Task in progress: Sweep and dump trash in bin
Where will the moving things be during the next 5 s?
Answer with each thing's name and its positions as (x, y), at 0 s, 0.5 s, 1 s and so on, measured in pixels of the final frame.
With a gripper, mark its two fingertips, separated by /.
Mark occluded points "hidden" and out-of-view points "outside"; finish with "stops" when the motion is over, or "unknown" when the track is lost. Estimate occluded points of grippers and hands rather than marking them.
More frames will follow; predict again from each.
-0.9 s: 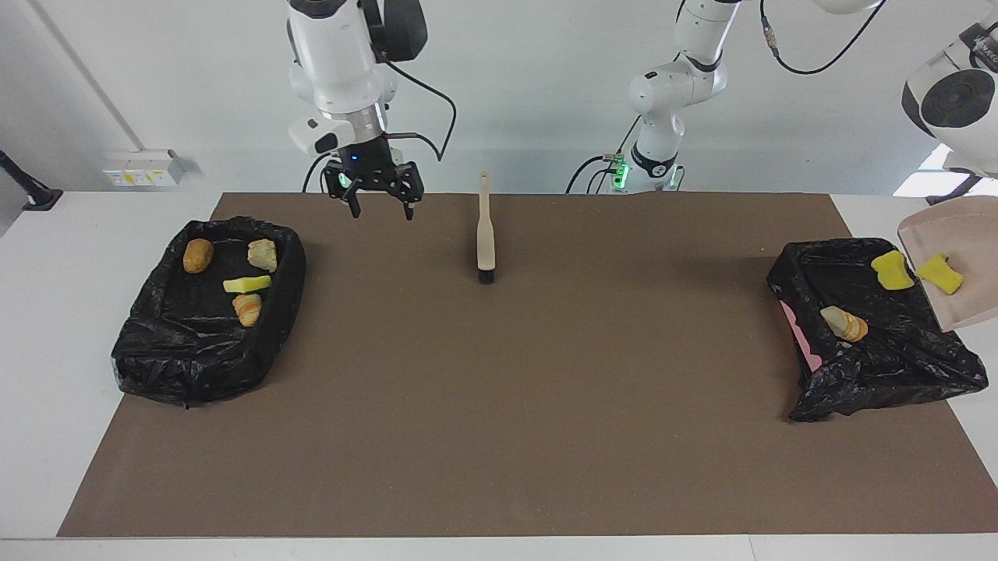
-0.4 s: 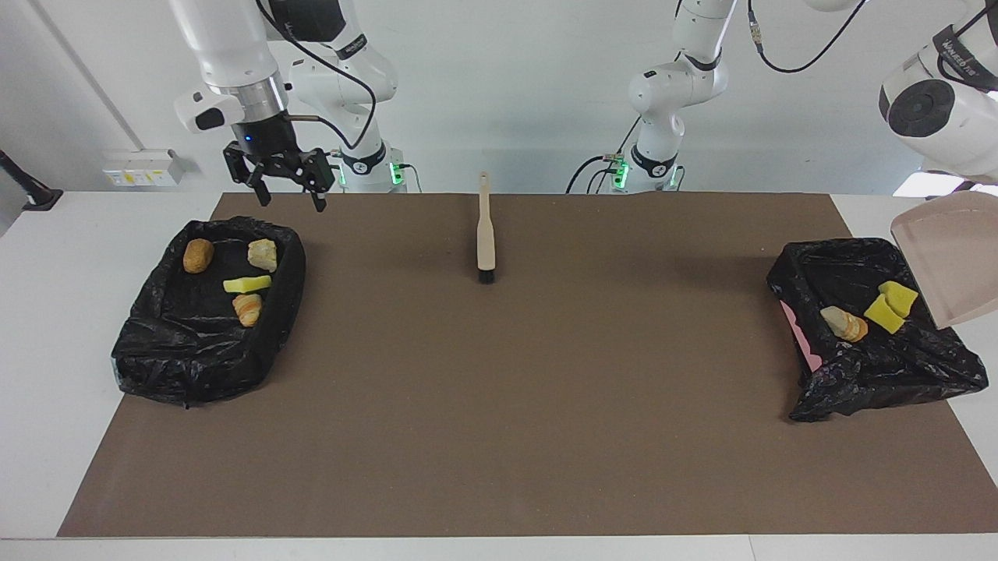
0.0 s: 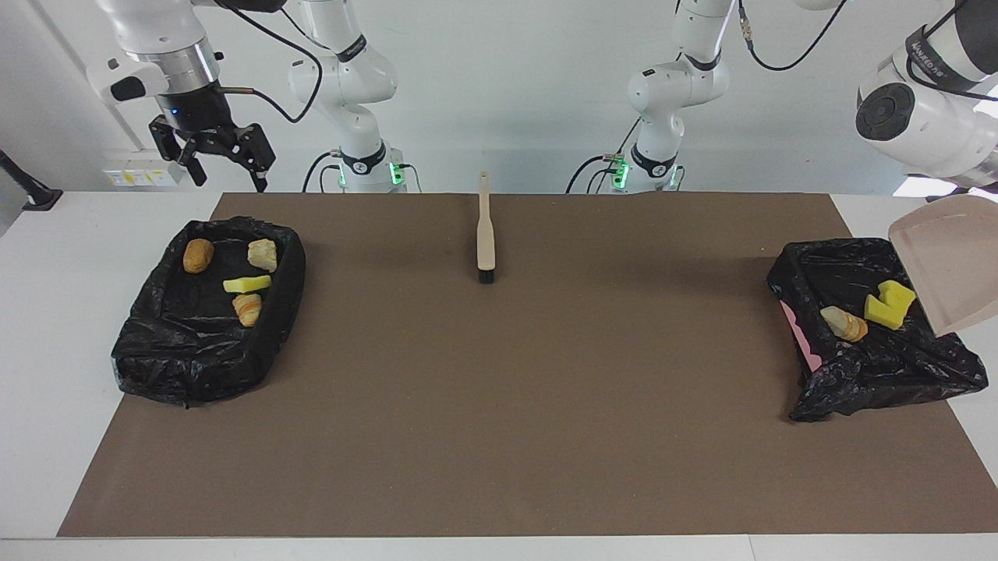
beige dustpan: (961, 257) (909, 262) (758, 286) (648, 307) (570, 327) (521, 355) (503, 374) stops
robot's left gripper: outside (926, 199)/(940, 212) (813, 220)/(827, 230) (687, 238)/(701, 246) (595, 262)/(609, 267) (532, 286)/(546, 289) (499, 310)/(521, 312) (530, 315)/(576, 323) (624, 341)/(673, 346) (719, 315)/(772, 318) (761, 262)/(814, 262)

